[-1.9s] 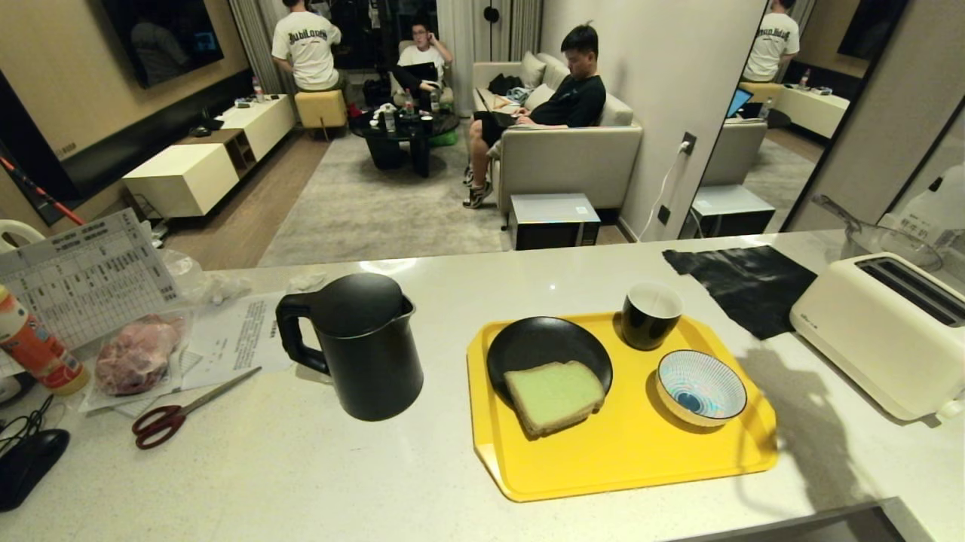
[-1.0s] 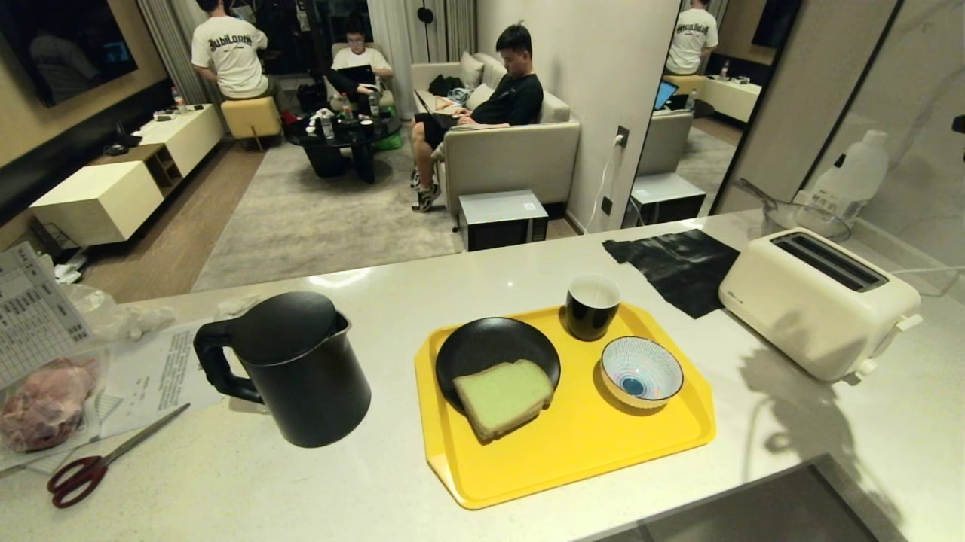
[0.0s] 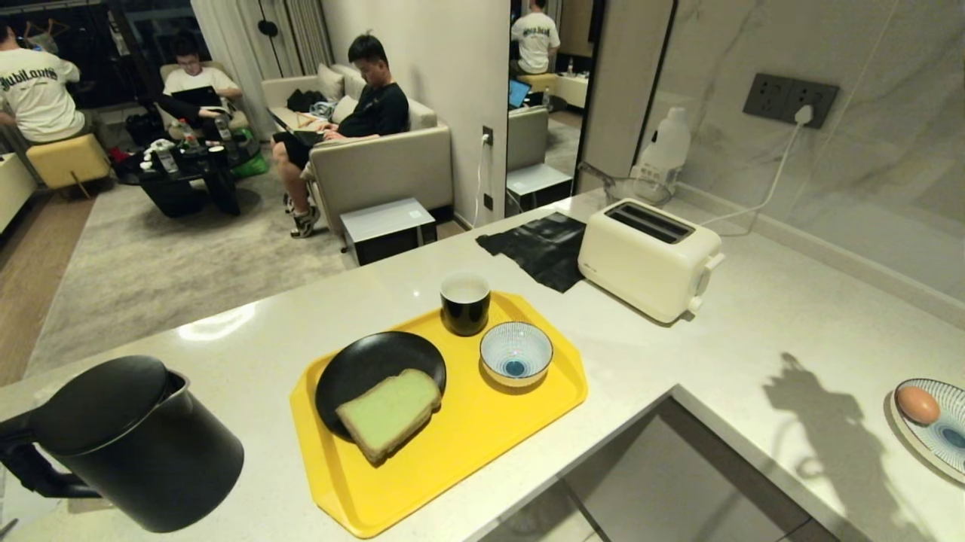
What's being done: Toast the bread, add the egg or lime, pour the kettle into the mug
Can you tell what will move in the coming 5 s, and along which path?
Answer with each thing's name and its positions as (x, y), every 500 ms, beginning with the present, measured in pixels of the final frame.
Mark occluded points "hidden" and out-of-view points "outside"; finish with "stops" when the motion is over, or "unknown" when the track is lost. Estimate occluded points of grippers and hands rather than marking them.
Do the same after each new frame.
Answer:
brown egg: (917, 403) (924, 406) (932, 410) (932, 410) (932, 410) (913, 391) (898, 375) (899, 376) (894, 374) (867, 361) (819, 340)
brown egg: hidden hidden hidden hidden hidden hidden (962, 434) (963, 434) (962, 432) (939, 416) (890, 390)
blue and white striped plate: (951, 434) (957, 436) (963, 440) (963, 440) (963, 440) (949, 420) (937, 404) (939, 404) (935, 402) (908, 387) (859, 364)
robot's right gripper: outside outside outside (934, 159) (938, 161) (947, 160) (952, 155) (947, 160) (952, 170) (948, 174) (944, 178)

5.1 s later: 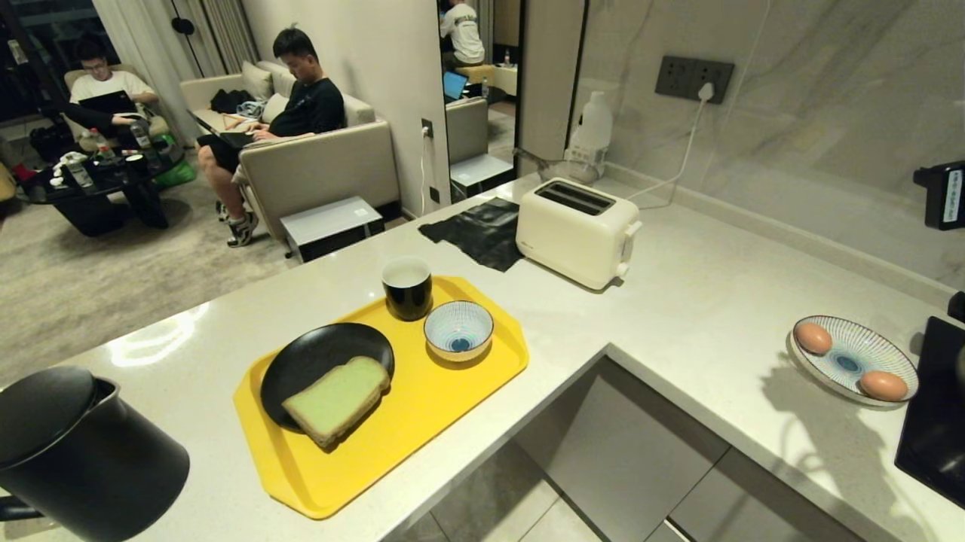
robot's right gripper: (944, 179) outside outside outside (950, 297) (940, 309) (895, 306) (863, 317) (858, 327) (857, 328) (852, 334)

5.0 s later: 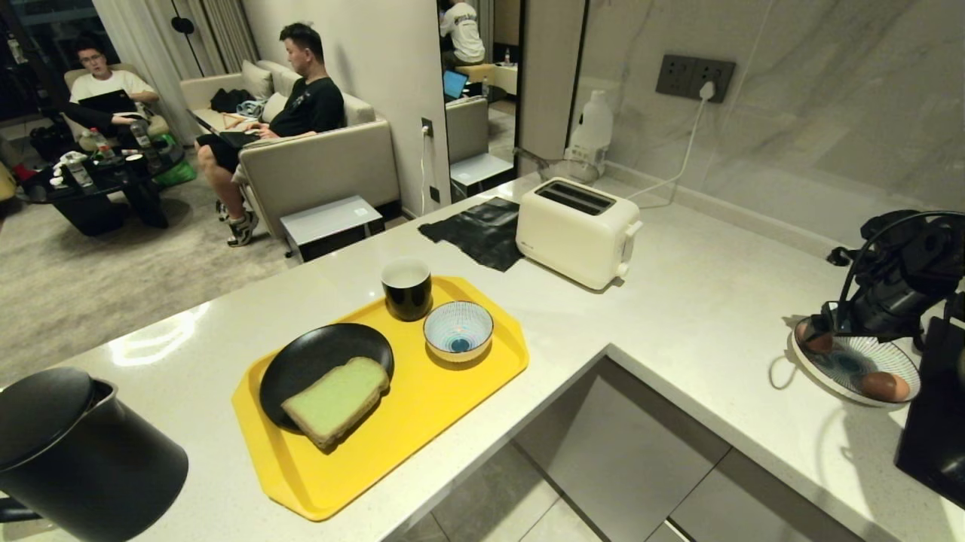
brown egg: (813, 337) (812, 338) (812, 338) (811, 339) (810, 339) (814, 334) (838, 334) (855, 335) stops
robot's right gripper: (852, 334) (845, 331) (840, 333) (837, 334) (835, 335) (829, 335) (834, 341) (857, 330) (879, 327) (893, 330) (901, 342)

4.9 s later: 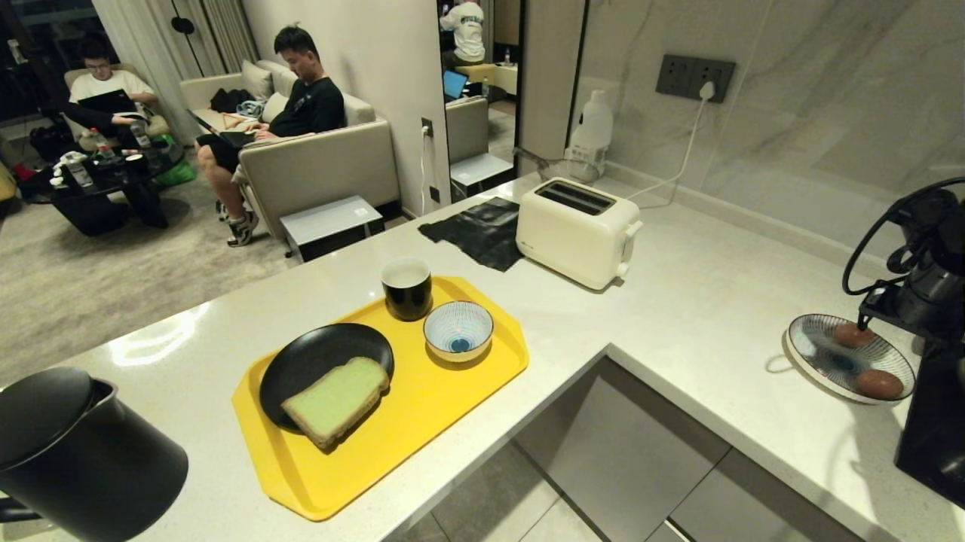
brown egg: (879, 384) (879, 384) (879, 384) (879, 384) (874, 381) (871, 379) (868, 377) (864, 375) stops
robot's right gripper: (902, 336) (877, 351) (887, 363) (878, 359) (872, 360) (868, 358) (891, 371) (873, 370) (887, 368) (899, 368) (898, 366)

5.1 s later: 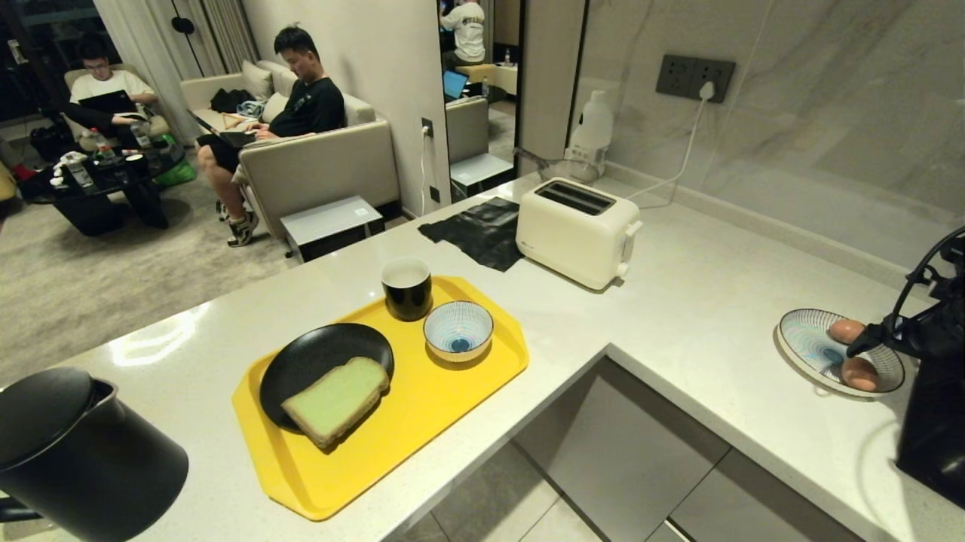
brown egg: (859, 373) (859, 373) (859, 373) (862, 375) (867, 378) (868, 378) (870, 379) (868, 380) (857, 380) (837, 372) (811, 351)
robot's right gripper: (898, 364) (887, 362) (877, 363) (872, 367) (872, 367) (872, 368) (872, 369) (872, 371) (873, 371) (875, 366) (883, 350)

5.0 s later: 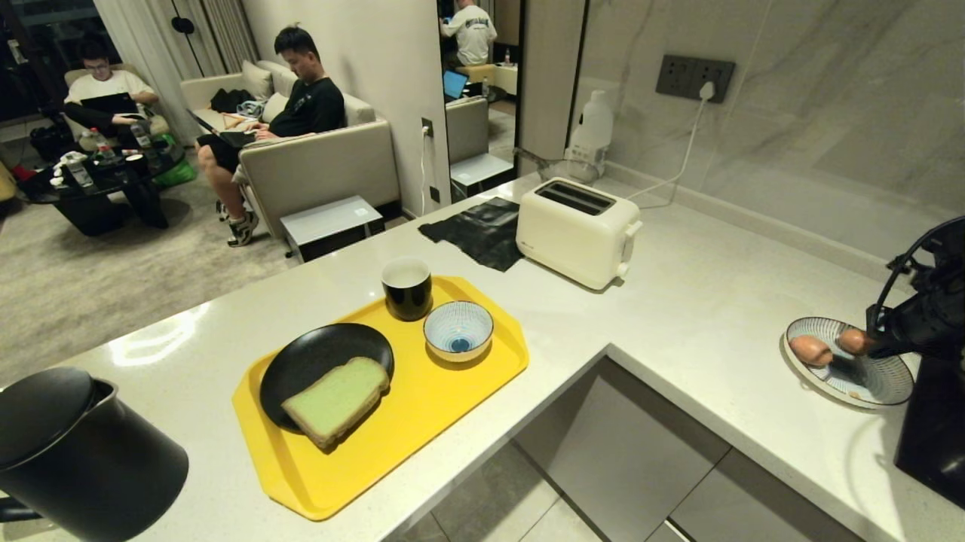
robot's right gripper: (883, 350) (871, 342) (872, 344) (884, 345) (885, 343) (873, 342) (858, 344) (848, 336) (844, 338) (836, 339) (830, 344)

